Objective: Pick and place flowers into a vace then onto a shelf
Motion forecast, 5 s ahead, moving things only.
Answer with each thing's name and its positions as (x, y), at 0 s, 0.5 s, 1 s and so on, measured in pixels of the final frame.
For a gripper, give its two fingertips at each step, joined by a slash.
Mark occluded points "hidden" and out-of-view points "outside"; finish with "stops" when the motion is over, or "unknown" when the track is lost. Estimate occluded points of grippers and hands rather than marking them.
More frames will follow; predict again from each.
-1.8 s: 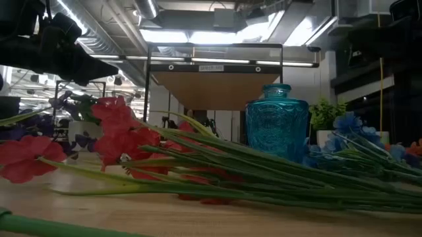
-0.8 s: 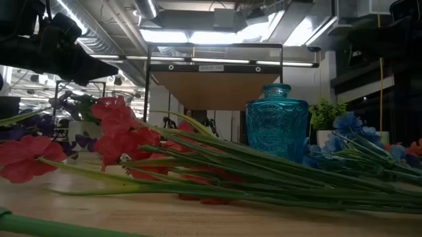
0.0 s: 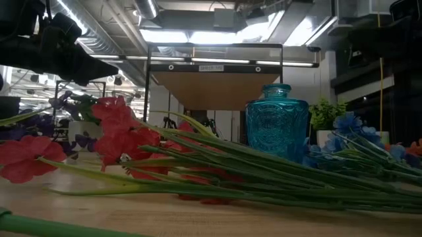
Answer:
robot's left gripper: (116, 70)/(116, 70) (116, 70)/(116, 70) (116, 70)/(116, 70) (116, 70)/(116, 70) (116, 70)/(116, 70) (116, 70)/(116, 70) (116, 70)/(116, 70) (116, 68)/(116, 68) (122, 66)/(122, 66) (133, 63)/(133, 63) (133, 62)/(133, 62)
robot's right gripper: (342, 25)/(340, 26) (342, 25)/(340, 26) (342, 25)/(340, 26) (342, 25)/(340, 26) (342, 25)/(340, 26) (342, 25)/(340, 26) (342, 24)/(340, 26) (331, 28)/(331, 28) (315, 34)/(315, 34) (303, 39)/(303, 40) (296, 31)/(296, 31)

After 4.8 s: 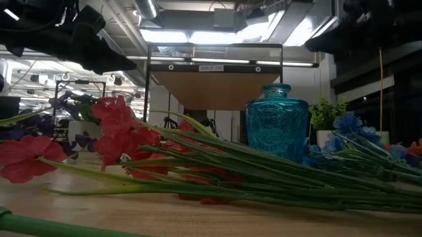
robot's left gripper: (134, 64)/(134, 64) (125, 55)/(125, 54) (119, 31)/(119, 31) (128, 32)/(128, 32) (127, 29)/(127, 28) stops
robot's right gripper: (299, 37)/(298, 37) (294, 20)/(293, 20) (301, 19)/(301, 19) (307, 20)/(307, 20) (318, 10)/(317, 11) (350, 13)/(350, 13) outside outside outside outside/(399, 0) outside/(373, 20)

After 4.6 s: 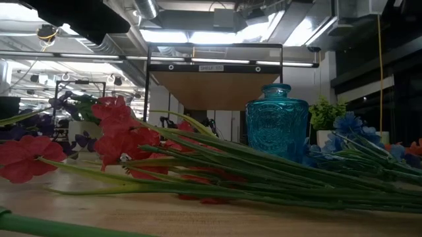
blue artificial flower bunch: (371, 153) (371, 153) (371, 153) (368, 157) (361, 166) (359, 166) (374, 130) (375, 69) (357, 36) (332, 22) (308, 16)
red artificial flower bunch: (191, 165) (191, 165) (191, 165) (189, 165) (184, 165) (180, 165) (177, 162) stops
robot's left gripper: (124, 28)/(124, 28) (124, 28)/(124, 28) (124, 28)/(124, 28) (124, 29)/(124, 28) (124, 29)/(124, 29) (124, 29)/(124, 29) (124, 29)/(124, 29) (124, 29)/(124, 28) (124, 28)/(124, 28) outside outside
robot's right gripper: outside/(399, 2) (393, 14)/(363, 39) (387, 105)/(352, 105) (385, 139)/(345, 132) (387, 179)/(348, 165) (370, 161)/(368, 161) (364, 108)/(364, 108) (345, 35)/(345, 35) outside outside outside

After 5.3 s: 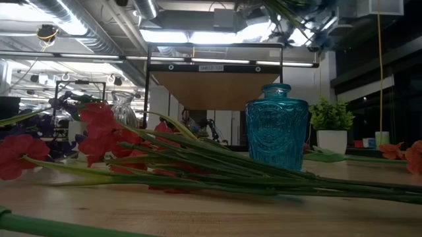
blue artificial flower bunch: (297, 14) (282, 13) (268, 12) (255, 11) (251, 7) (221, 3) (214, 2) (140, 3) (100, 10) (103, 14) (125, 11)

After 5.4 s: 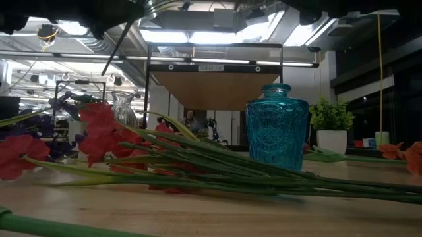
blue artificial flower bunch: (145, 7) (150, 9) (152, 16) (153, 24) (154, 29) (156, 34) (160, 39) (164, 44) (159, 45) (155, 47) (154, 49)
robot's left gripper: (140, 10)/(140, 10) (148, 16)/(148, 16) (147, 29)/(147, 28) (148, 38)/(148, 38) (151, 43)/(151, 43) (152, 52)/(152, 52) (150, 54)/(151, 52) (146, 56)/(148, 52) (143, 55)/(145, 52) (135, 55)/(137, 54) (120, 29)/(122, 28)

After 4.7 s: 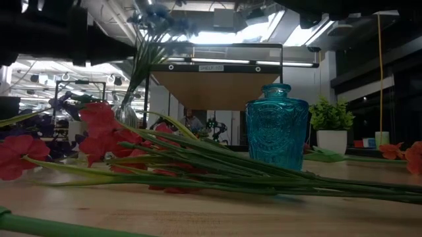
robot's left gripper: (132, 50)/(134, 49) (105, 28)/(107, 27) (87, 20)/(87, 20) (108, 5)/(108, 5) (124, 10)/(124, 10) (124, 1)/(124, 1) (120, 2)/(120, 2) (118, 4)/(118, 4) (118, 4)/(118, 4) (117, 10)/(117, 10) (116, 14)/(116, 14)
robot's right gripper: outside outside (253, 13)/(253, 13) (251, 14)/(251, 15) (250, 14)/(250, 15) outside outside (323, 45)/(312, 56) (378, 141)/(348, 146) (379, 142)/(344, 150) (370, 198)/(344, 187)

